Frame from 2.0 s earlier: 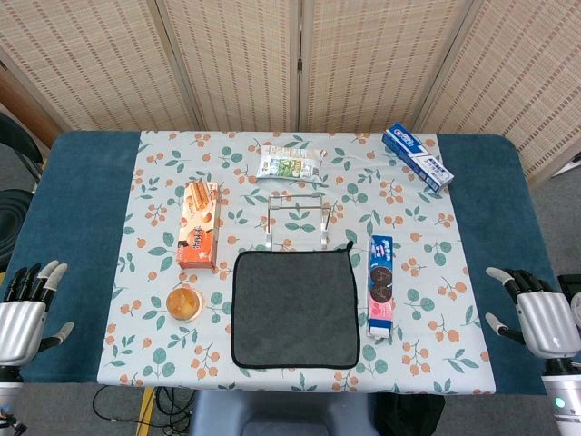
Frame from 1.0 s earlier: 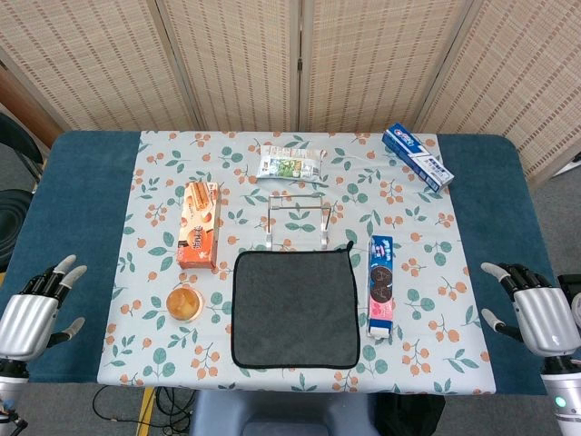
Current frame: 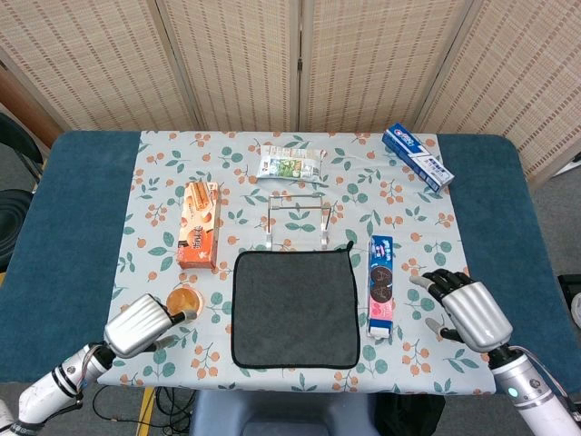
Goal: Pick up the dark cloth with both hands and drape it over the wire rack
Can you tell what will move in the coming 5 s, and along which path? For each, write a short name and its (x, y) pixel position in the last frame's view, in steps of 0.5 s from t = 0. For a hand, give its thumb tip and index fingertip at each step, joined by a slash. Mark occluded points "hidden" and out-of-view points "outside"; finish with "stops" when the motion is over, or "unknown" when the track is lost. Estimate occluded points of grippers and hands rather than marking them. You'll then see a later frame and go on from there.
left robot hand: (173, 339)/(194, 314) (195, 352)/(218, 330) (213, 358)/(237, 342) (231, 362)/(252, 349) (238, 362)/(257, 350) (243, 358)/(258, 350) (252, 353)/(259, 351) (253, 351)/(257, 352) stops
right robot hand: (427, 321)/(410, 279) (389, 341)/(360, 307) (367, 352)/(339, 327) (373, 351)/(346, 328) (375, 352)/(348, 329) (376, 354)/(349, 331) (377, 354)/(350, 329) (374, 354)/(347, 329) (358, 361)/(335, 342) (346, 358)/(330, 346) (337, 353)/(328, 347)

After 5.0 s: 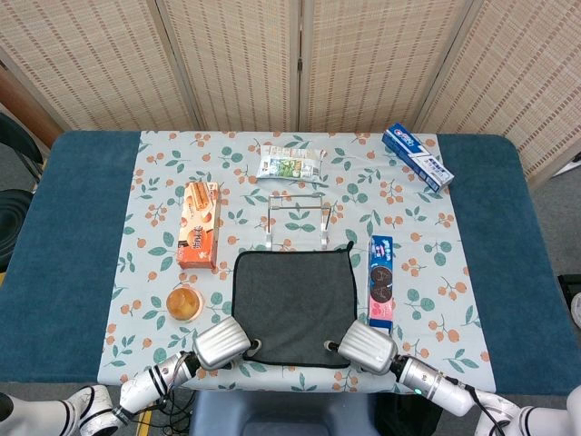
dark gray and blue cloth: (295, 307) (294, 305) (294, 301) (293, 282) (295, 267) (296, 254) (295, 241) (295, 229) (294, 222) (294, 215) (294, 213)
left robot hand: (251, 351)/(253, 352) (249, 347)/(253, 348) (248, 339)/(251, 339) (252, 298)/(257, 297) (261, 263)/(268, 254) (270, 239)/(275, 229) (274, 212)/(279, 203) (271, 192)/(276, 183) (265, 181)/(268, 172) (259, 173)/(261, 164) (254, 171)/(256, 162)
right robot hand: (337, 353)/(328, 347) (329, 347)/(324, 345) (326, 342)/(320, 339) (320, 302)/(313, 297) (330, 266)/(323, 258) (333, 239)/(325, 231) (333, 215)/(326, 206) (333, 196)/(327, 186) (328, 184)/(323, 174) (328, 173)/(322, 163) (328, 171)/(322, 161)

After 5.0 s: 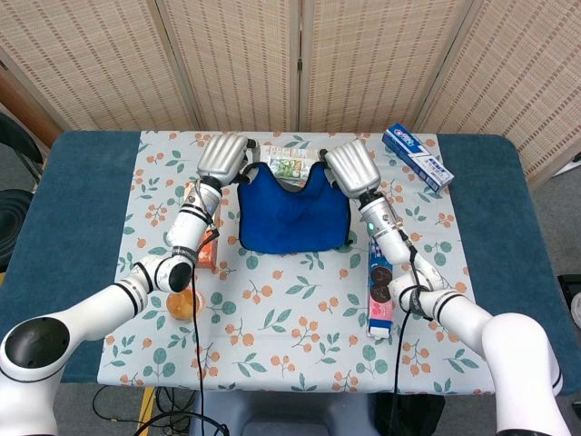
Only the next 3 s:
dark gray and blue cloth: (294, 213) (296, 212) (296, 208) (296, 211) (298, 226) stops
left robot hand: (254, 171)/(256, 162) (260, 171)/(262, 162) (257, 168)/(259, 158) (255, 171)/(260, 144) (249, 179)/(252, 122) (212, 186)/(213, 146) (162, 216)/(161, 173)
right robot hand: (328, 171)/(322, 161) (333, 167)/(328, 157) (331, 163)/(326, 154) (337, 168)/(328, 144) (350, 174)/(334, 120) (388, 177)/(383, 148) (435, 212)/(427, 186)

